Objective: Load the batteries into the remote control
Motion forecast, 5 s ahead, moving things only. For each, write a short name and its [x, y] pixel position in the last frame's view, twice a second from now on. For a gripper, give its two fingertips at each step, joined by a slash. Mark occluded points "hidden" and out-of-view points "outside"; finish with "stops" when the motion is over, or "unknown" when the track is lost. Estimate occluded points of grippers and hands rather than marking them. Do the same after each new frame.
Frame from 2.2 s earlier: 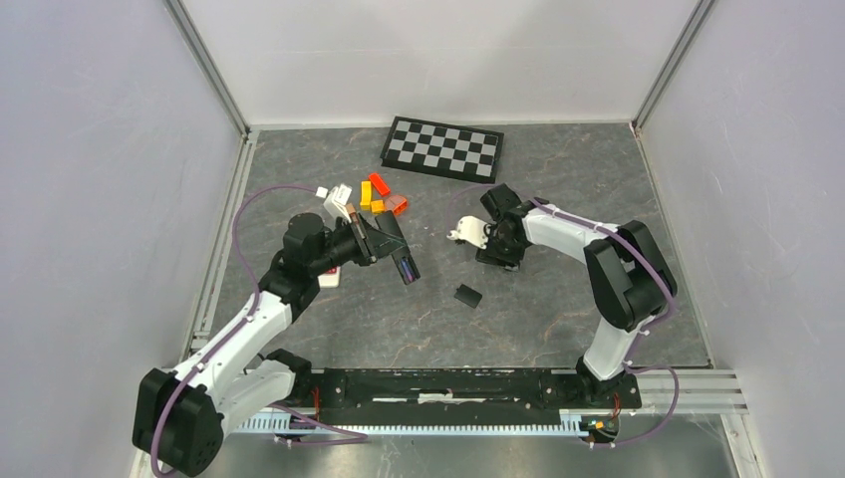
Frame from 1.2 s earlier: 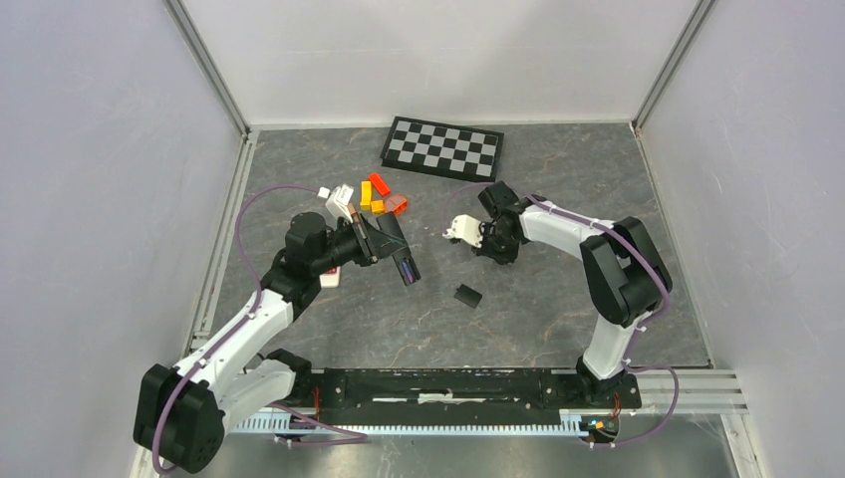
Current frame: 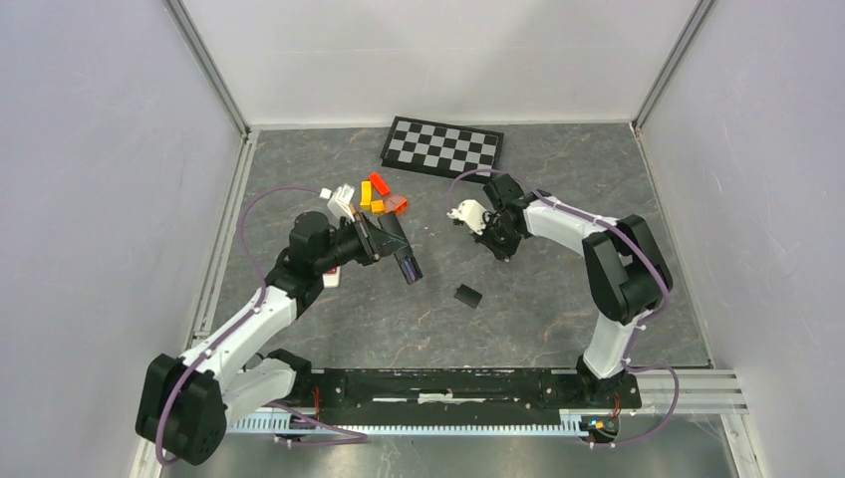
black remote control: [400, 248] [417, 257] [427, 261] [429, 261] [430, 261] [430, 261] [428, 262] [429, 262] [430, 261] [431, 260] [433, 250]
robot's left gripper: [406, 242]/[407, 242] [423, 253]/[425, 252] [435, 257]/[436, 256] [436, 256]/[437, 256] [437, 256]/[438, 255] [437, 256]/[438, 255] [435, 255]/[436, 254] [433, 256]/[433, 255] [437, 255]/[437, 254] [438, 256]/[438, 254] [438, 246]/[439, 244]
robot's right gripper: [498, 256]/[498, 256] [484, 260]/[484, 260] [452, 270]/[452, 270] [444, 278]/[444, 278] [444, 280]/[448, 277] [446, 279]/[446, 278] [449, 273]/[449, 273] [447, 270]/[449, 269] [445, 275]/[447, 274] [442, 274]/[447, 271] [441, 249]/[458, 241]

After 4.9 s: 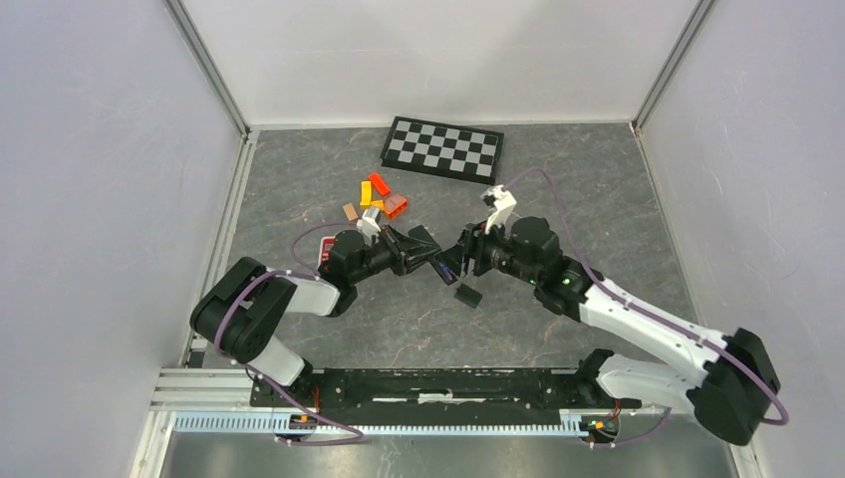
black remote control: [434, 255] [428, 233] [430, 230] [432, 227] [435, 225] [437, 229] [438, 232] [433, 236] [412, 239] [394, 242] [387, 243]
small battery: [448, 272] [445, 246] [447, 242] [449, 239] [450, 238] [452, 245] [453, 252] [448, 258] [427, 259] [410, 261] [402, 263]
robot's left gripper: [439, 249]/[439, 247] [435, 225]/[434, 223] [436, 217]/[435, 214] [438, 217]/[438, 215] [439, 217]/[439, 215] [439, 217]/[438, 215] [449, 226]/[449, 225] [446, 229]/[447, 228] [420, 231]/[421, 230] [392, 236]/[393, 235] [383, 240]/[385, 239]
robot's right gripper: [437, 254]/[453, 246] [453, 244]/[467, 242] [455, 231]/[462, 231] [457, 229]/[461, 231] [457, 229]/[459, 230] [456, 231]/[458, 231] [455, 243]/[467, 243] [451, 248]/[458, 246] [454, 241]/[483, 225] [462, 292]/[480, 274] [465, 305]/[480, 285]

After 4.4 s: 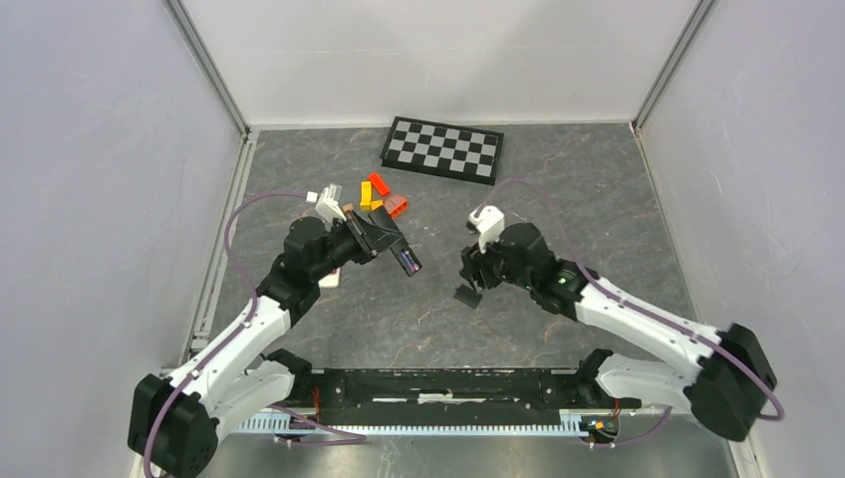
black remote control: [396, 242] [389, 243] [382, 244] [382, 244] [385, 250] [386, 256] [381, 265] [376, 274] [387, 278] [403, 278] [414, 274]
black battery cover: [467, 296] [467, 296] [467, 296] [467, 296] [451, 291] [438, 287] hidden hidden hidden [456, 280] [456, 280]
small battery: [412, 260] [404, 262] [396, 264] [397, 264] [400, 269] [400, 274] [395, 281] [392, 288] [402, 292] [418, 292] [430, 286]
robot's left gripper: [399, 234]/[400, 233] [384, 240]/[385, 239] [385, 238]/[386, 237] [385, 236]/[387, 236] [387, 243]/[389, 242] [389, 251]/[391, 250] [386, 272]/[388, 271] [375, 269]/[376, 267] [377, 272]/[378, 271] [408, 272]/[409, 270] [408, 275]/[414, 266]
robot's right gripper: [460, 272]/[477, 257] [468, 309]/[485, 287] [467, 309]/[480, 291] [472, 305]/[479, 295] [471, 299]/[478, 290] [464, 293]/[474, 281] [433, 291]/[443, 279] [429, 296]/[434, 286] [434, 283]/[434, 283] [466, 270]/[466, 270] [467, 272]/[473, 269]

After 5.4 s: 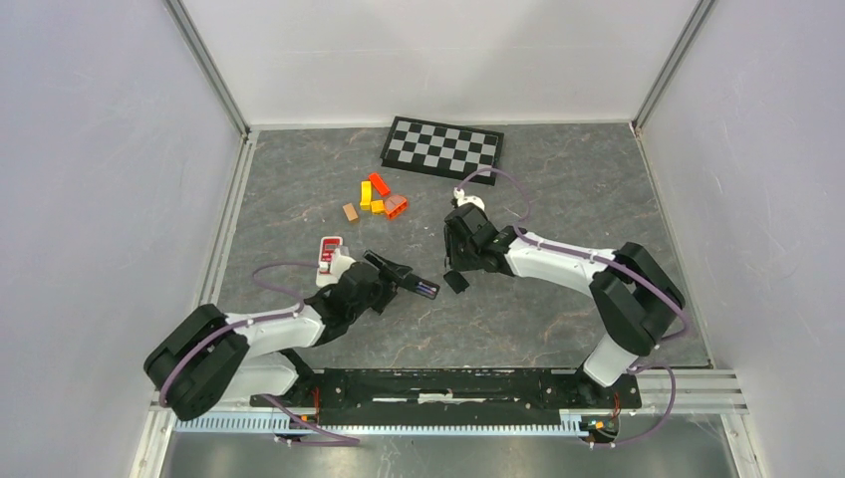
black battery cover: [456, 280] [456, 280] [457, 276] [459, 272] [462, 272] [463, 272] [463, 272] [463, 272] [465, 269] [465, 261] [459, 241]
robot's left gripper: [395, 290]/[409, 268] [379, 301]/[395, 281] [372, 297]/[391, 279] [375, 290]/[396, 273] [384, 278]/[406, 268] [382, 276]/[404, 265] [382, 275]/[404, 265] [381, 276]/[404, 265] [382, 276]/[404, 265] [383, 271]/[406, 263] [405, 260]/[429, 264]
robot's right gripper: [447, 263]/[459, 262] [447, 271]/[454, 272] [445, 265]/[449, 266] [452, 267]/[452, 267] [452, 234]/[452, 234] [451, 272]/[459, 271] [451, 269]/[454, 269] [453, 269]/[456, 269] [454, 270]/[454, 270] [456, 253]/[456, 253] [452, 244]/[452, 244]

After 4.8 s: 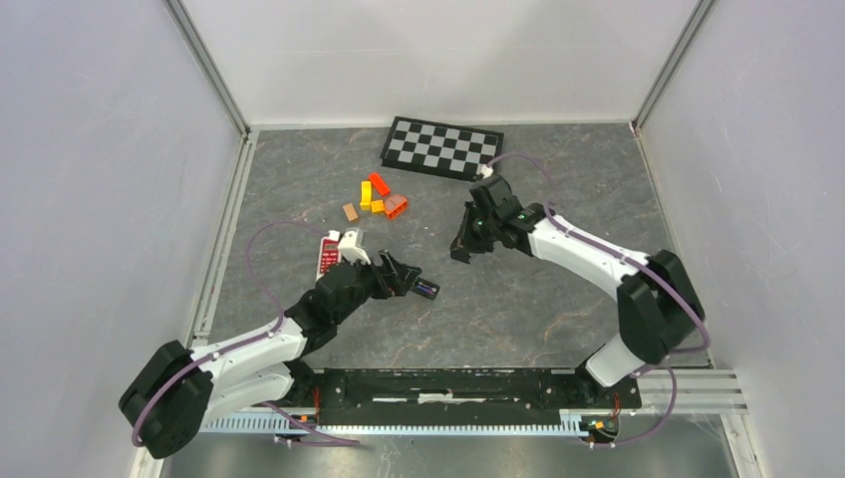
black battery cover: [461, 254] [455, 216] [457, 200] [454, 205] [448, 220] [446, 229] [445, 235] [443, 236] [430, 231] stops
robot's left gripper: [394, 269]/[419, 268] [421, 228]/[442, 229] [437, 222]/[429, 197] [455, 222]/[439, 188] [460, 233]/[453, 197] [460, 235]/[457, 210] [459, 229]/[457, 213] [449, 224]/[452, 211] [428, 224]/[436, 213] stops
robot's right gripper: [453, 246]/[453, 246] [450, 212]/[450, 212] [460, 192]/[460, 192] [452, 199]/[452, 199] [446, 222]/[446, 222] [444, 230]/[444, 230] [443, 235]/[443, 235] [445, 236]/[459, 219] [436, 237]/[456, 234] [429, 238]/[445, 238] [424, 234]/[432, 235]

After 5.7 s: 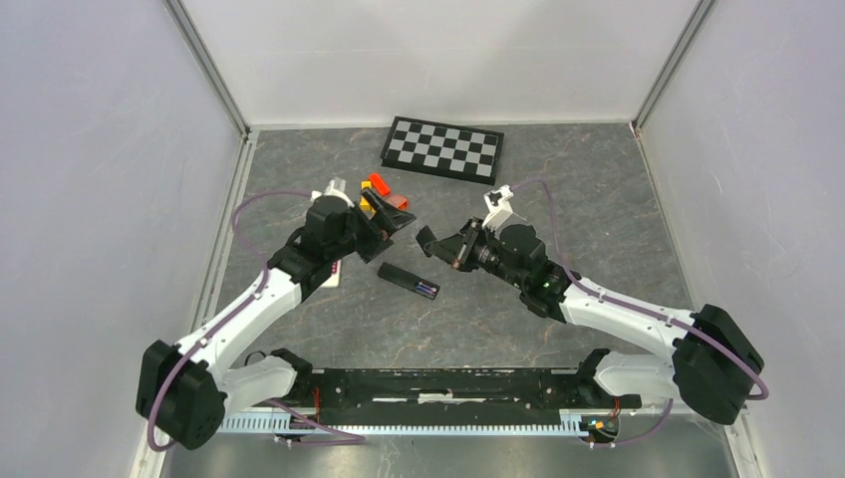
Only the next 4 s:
black battery cover: [426, 240] [426, 279] [428, 289] [428, 289] [428, 288] stops
robot's left gripper: [392, 239]/[412, 217] [366, 269]/[391, 253] [369, 276]/[395, 262] [368, 276]/[394, 262] [369, 276]/[395, 262] [369, 276]/[395, 261] [366, 278]/[393, 264] stops
robot's right gripper: [428, 246]/[428, 246] [432, 285]/[432, 285] [430, 292]/[430, 292] [427, 287]/[427, 287] [428, 289]/[428, 289] [427, 285]/[427, 285] [429, 283]/[430, 284] [429, 279]/[433, 282] [429, 274]/[437, 279]

